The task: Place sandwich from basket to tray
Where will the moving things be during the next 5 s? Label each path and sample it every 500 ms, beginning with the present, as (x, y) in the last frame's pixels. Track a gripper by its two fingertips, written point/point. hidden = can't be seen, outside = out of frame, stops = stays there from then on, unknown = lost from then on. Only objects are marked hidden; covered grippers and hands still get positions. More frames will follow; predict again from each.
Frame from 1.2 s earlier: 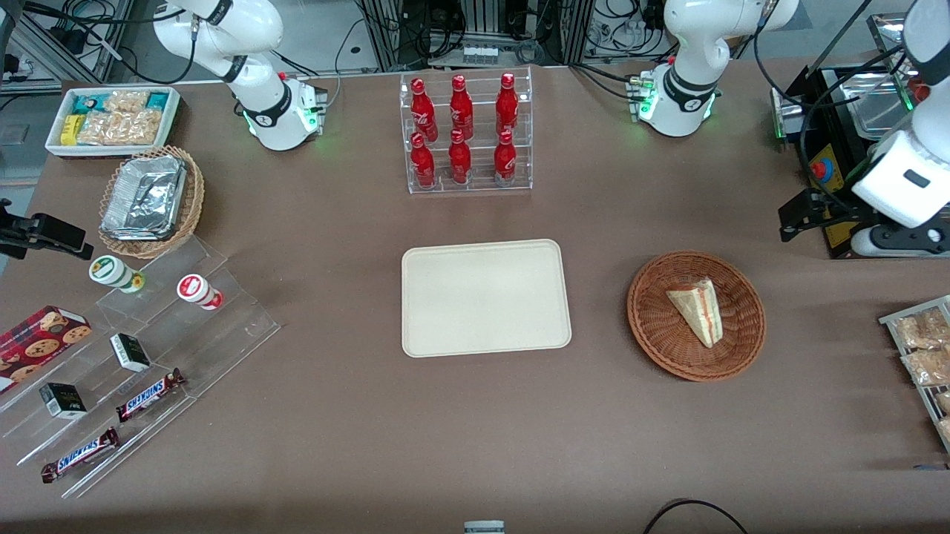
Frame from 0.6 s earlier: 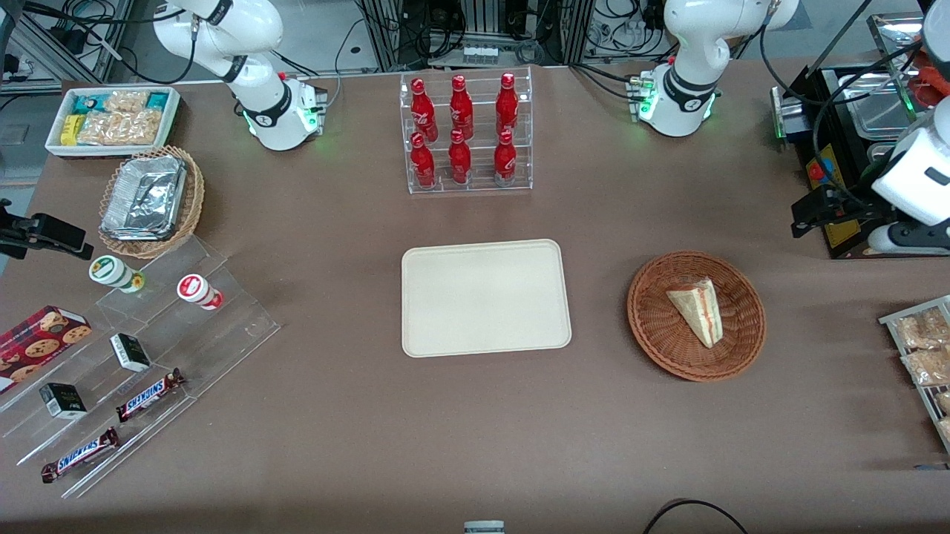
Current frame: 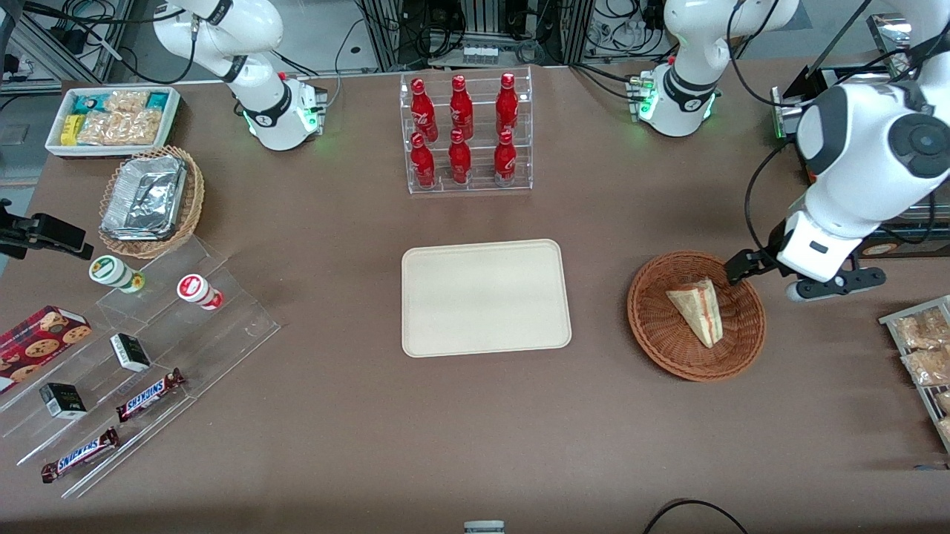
triangular sandwich: (698, 310) (698, 310) (698, 310) (698, 310) (695, 315) (663, 311) (583, 303) (506, 298) (485, 295) stops
gripper: (732, 282)/(778, 272) (710, 298)/(744, 278) (694, 305)/(723, 284) (684, 309)/(708, 293) (691, 310)/(702, 303) (667, 297)/(676, 294) (571, 279)/(581, 278) (498, 275)/(507, 274) (475, 281)/(483, 280) (470, 281)/(488, 278) (466, 276)/(509, 268)

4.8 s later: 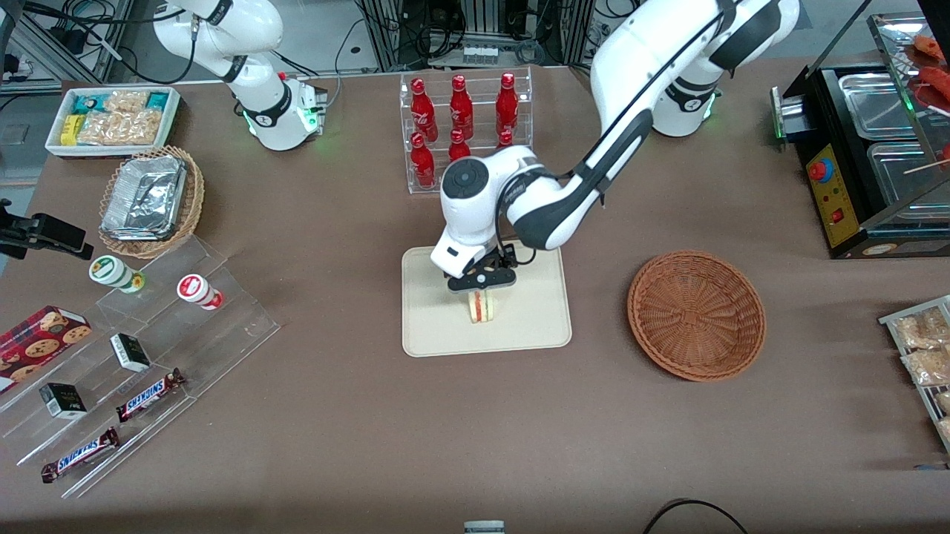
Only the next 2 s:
gripper: (463, 281)/(501, 275) (507, 265)/(555, 251) (614, 245)/(670, 233) (719, 232)/(781, 228) (795, 213)/(859, 215)

